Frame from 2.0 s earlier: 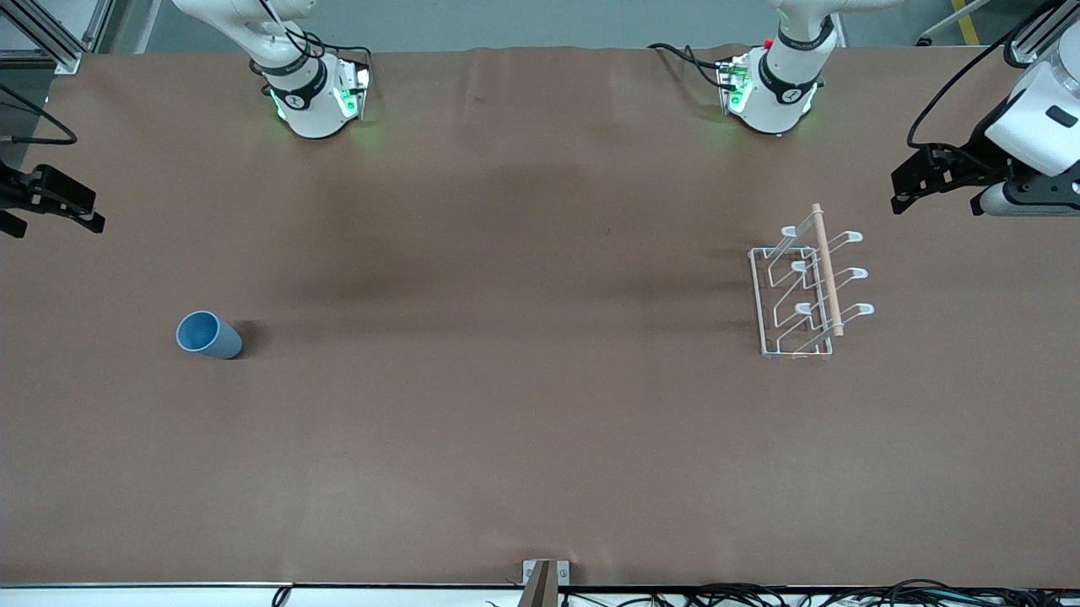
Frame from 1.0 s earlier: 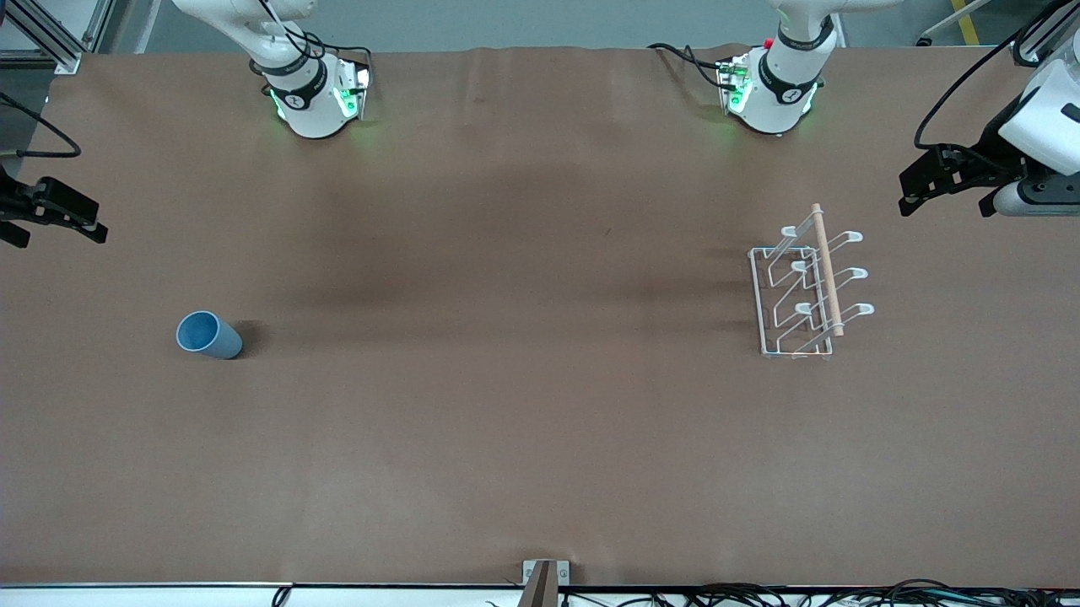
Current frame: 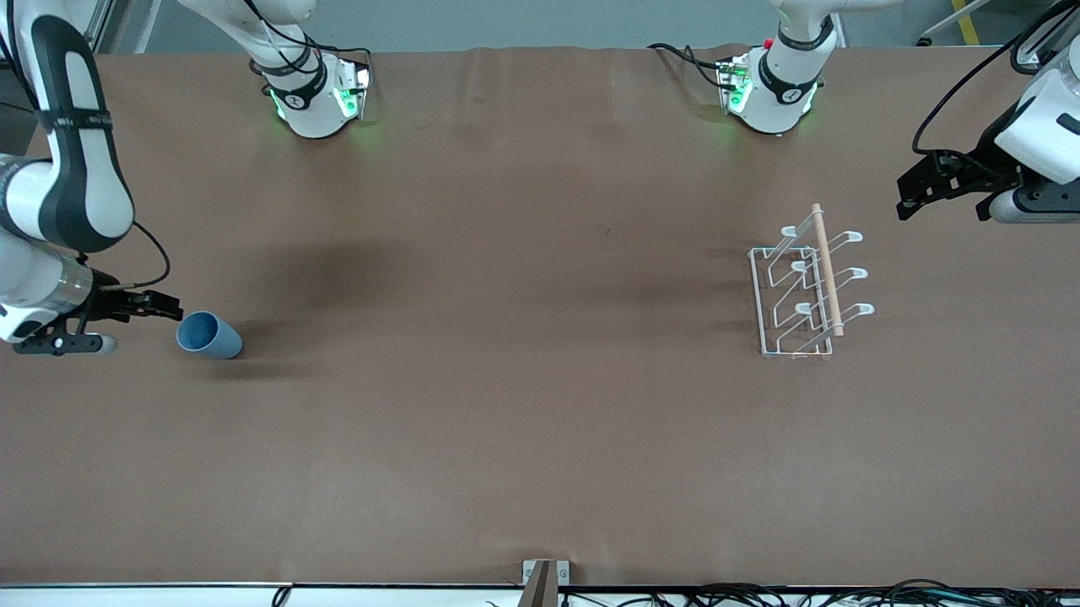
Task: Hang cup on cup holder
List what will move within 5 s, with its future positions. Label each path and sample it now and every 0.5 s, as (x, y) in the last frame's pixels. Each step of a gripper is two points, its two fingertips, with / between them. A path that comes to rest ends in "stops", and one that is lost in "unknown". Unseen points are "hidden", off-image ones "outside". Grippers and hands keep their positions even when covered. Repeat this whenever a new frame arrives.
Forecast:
blue cup: (209, 336) (209, 336) (209, 336) (210, 335) (225, 333) (270, 320) (334, 297) (405, 269) (477, 242) (495, 238) (495, 242)
robot's left gripper: (903, 214)/(977, 214) (905, 215)/(979, 215) (907, 215)/(980, 215) (907, 215)/(981, 215) (907, 215)/(980, 215) (906, 216)/(980, 216) (904, 217)/(977, 217) (841, 214)/(908, 222) (654, 190)/(719, 223) (546, 187)/(601, 229) (494, 202)/(539, 247)
robot's right gripper: (128, 316)/(176, 314) (148, 329)/(192, 327) (165, 335)/(204, 334) (179, 336)/(199, 335) (199, 335)/(202, 334) (240, 320)/(242, 320) (331, 303)/(332, 302) (414, 277)/(415, 277) (474, 243)/(474, 242) stops

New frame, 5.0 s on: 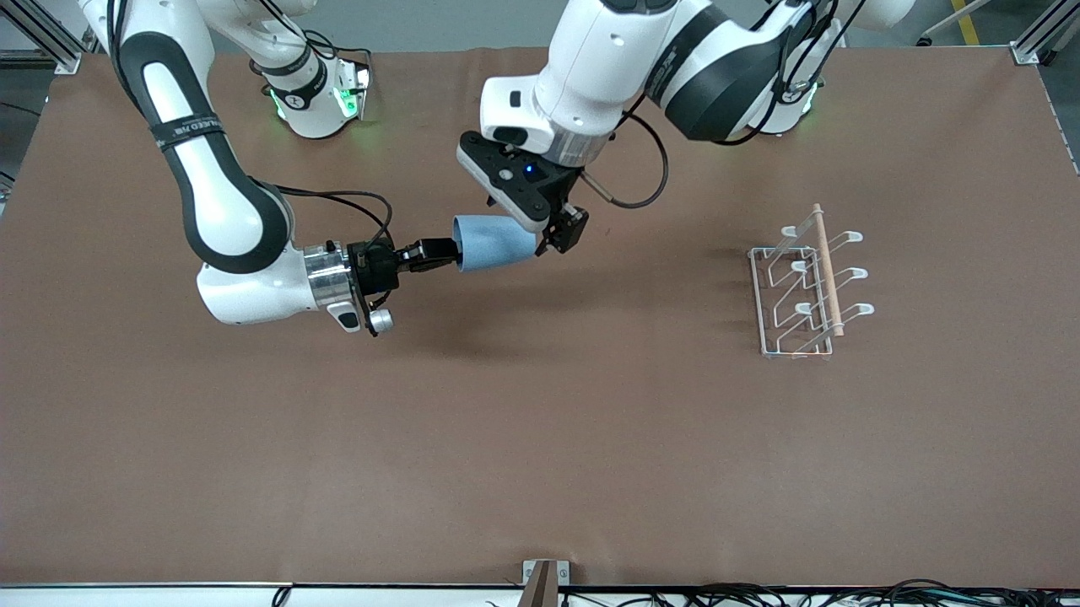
blue cup: (494, 243) (488, 241) (488, 241) (487, 244) (489, 253) (538, 269) (636, 282) (723, 281) (783, 274) (814, 278) (823, 288)
robot's left gripper: (493, 205)/(538, 251) (483, 209)/(523, 255) (479, 215)/(513, 261) (485, 231)/(508, 268) (490, 239)/(512, 274) (542, 250)/(564, 284) (641, 261)/(665, 293) (746, 260)/(766, 296) (799, 250)/(817, 285) (839, 257)/(856, 292) (848, 269)/(863, 305)
robot's right gripper: (481, 244)/(481, 244) (475, 242)/(475, 242) (476, 243)/(476, 242) (476, 243)/(477, 242) (472, 247)/(475, 242) (422, 284)/(433, 278) (302, 323)/(335, 311) (153, 354)/(216, 331) (158, 332)/(222, 324) (128, 254)/(198, 252) (109, 228)/(179, 227)

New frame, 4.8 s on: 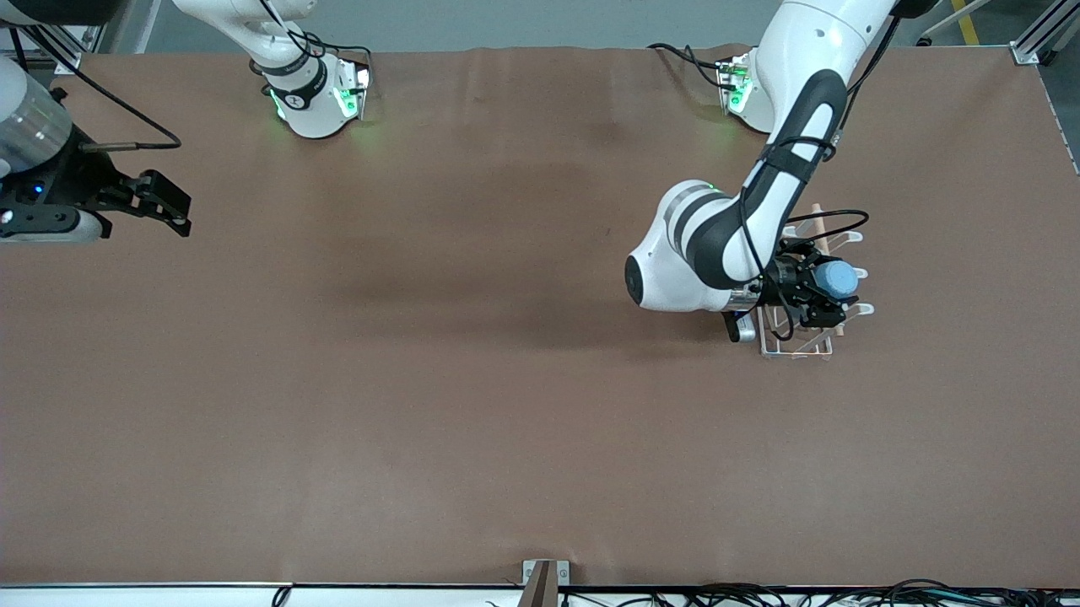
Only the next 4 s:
blue cup: (823, 283) (823, 294) (805, 307) (790, 316) stops
robot's left gripper: (843, 263)/(858, 299) (844, 273)/(860, 307) (833, 280)/(848, 316) (823, 279)/(846, 323) (811, 255)/(862, 288) (814, 246)/(884, 255) (882, 242)/(962, 244) (916, 216)/(998, 214) (901, 191)/(976, 190)
robot's right gripper: (112, 232)/(184, 231) (108, 231)/(177, 230) (108, 232)/(177, 231) (99, 234)/(167, 232) (96, 238)/(163, 237) stops

